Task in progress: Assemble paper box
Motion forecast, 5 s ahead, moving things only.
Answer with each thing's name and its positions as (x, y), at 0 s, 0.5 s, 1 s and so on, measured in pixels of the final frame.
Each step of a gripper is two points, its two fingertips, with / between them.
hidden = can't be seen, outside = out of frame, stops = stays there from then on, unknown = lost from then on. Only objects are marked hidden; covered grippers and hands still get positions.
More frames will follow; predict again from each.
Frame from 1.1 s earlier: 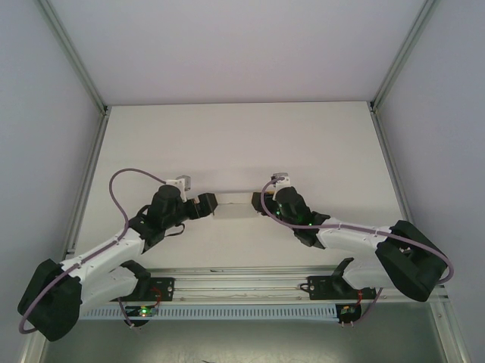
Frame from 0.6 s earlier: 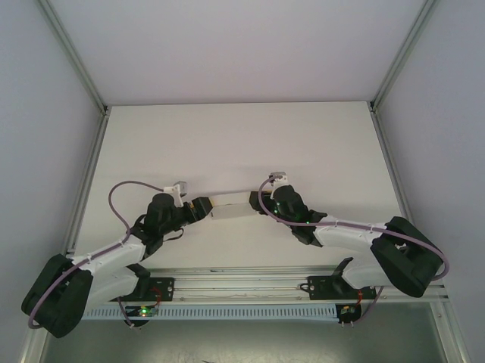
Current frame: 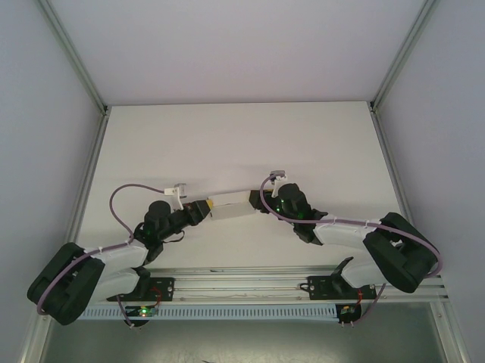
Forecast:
white paper box: (232, 205) (233, 204) (232, 204) (231, 205) (231, 203) (232, 201) (232, 189) (239, 187) (242, 190) stops
robot's left gripper: (209, 204)/(212, 203) (212, 201)/(212, 201) (204, 201)/(220, 201) (189, 178)/(214, 175) (161, 188)/(188, 181) (157, 194)/(184, 186) (154, 194)/(181, 186) (153, 196)/(179, 188) (152, 197)/(179, 189) (152, 197)/(179, 189) (144, 188)/(172, 181)
robot's right gripper: (252, 191)/(260, 191) (252, 192)/(260, 191) (251, 191)/(261, 190) (243, 185)/(265, 178) (230, 206)/(233, 180) (234, 209)/(233, 195) (236, 195)/(237, 184) (243, 186)/(243, 176) (244, 196)/(245, 178) (248, 211)/(250, 184) (273, 174)/(298, 155)

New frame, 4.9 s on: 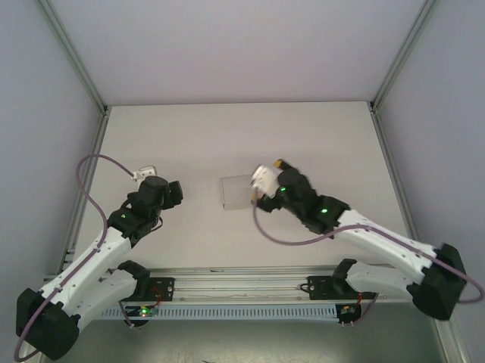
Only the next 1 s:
robot's left gripper: (146, 191)/(174, 184) (131, 182)/(159, 178) (141, 176)/(168, 175)
robot's right gripper: (256, 190)/(274, 165) (323, 180)/(352, 180) (311, 178)/(338, 175)

